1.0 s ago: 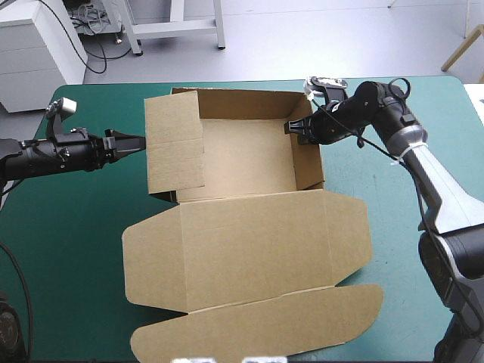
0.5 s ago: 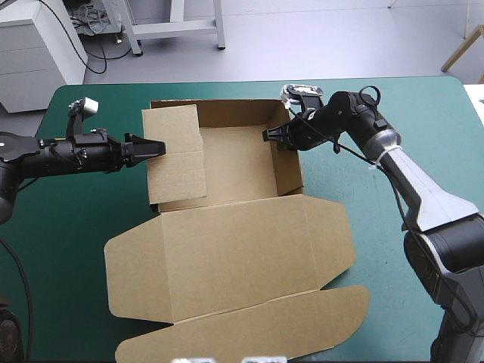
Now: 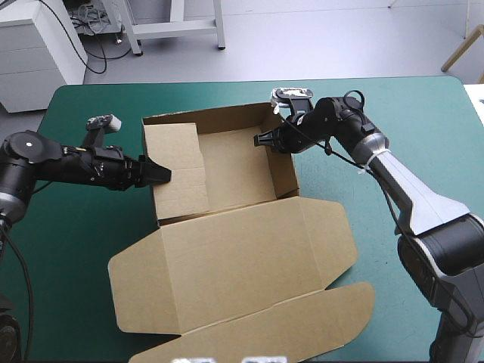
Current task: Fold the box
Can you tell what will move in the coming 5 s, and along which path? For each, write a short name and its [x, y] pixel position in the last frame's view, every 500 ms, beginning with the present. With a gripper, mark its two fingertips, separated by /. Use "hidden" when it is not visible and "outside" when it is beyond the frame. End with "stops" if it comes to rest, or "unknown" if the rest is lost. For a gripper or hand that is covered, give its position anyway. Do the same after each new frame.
brown cardboard box: [234, 238] [238, 242] [241, 245] [242, 251] [238, 255] [237, 255] [237, 255] [237, 255] [237, 255] [237, 255] [245, 255]
left gripper: [171, 173]/[170, 178] [176, 172]/[174, 176] [180, 172]/[177, 174] [186, 174]/[182, 176] [198, 176]/[194, 178] [208, 160]/[203, 162] [185, 104]/[180, 108] [129, 84]/[123, 89] [111, 183]/[106, 187] [97, 267]/[92, 270] [96, 300]/[91, 300]
right gripper: [271, 150]/[277, 150] [284, 155]/[290, 155] [297, 160]/[303, 160] [306, 168]/[311, 168] [299, 178]/[305, 177] [294, 172]/[299, 171] [302, 144]/[308, 144] [308, 139]/[317, 139] [300, 164]/[319, 163] [296, 183]/[318, 182] [302, 183]/[313, 182]

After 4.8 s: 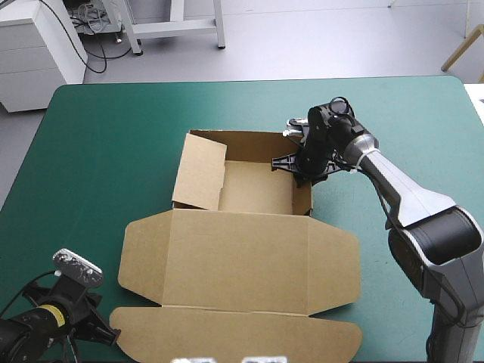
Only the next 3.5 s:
brown cardboard box: [237, 256] [259, 253] [363, 222] [431, 208] [440, 219] stops
right gripper: [299, 187]/[312, 186] [309, 175]/[315, 173] outside outside outside outside [445, 245]/[480, 244] [425, 304]/[465, 304]

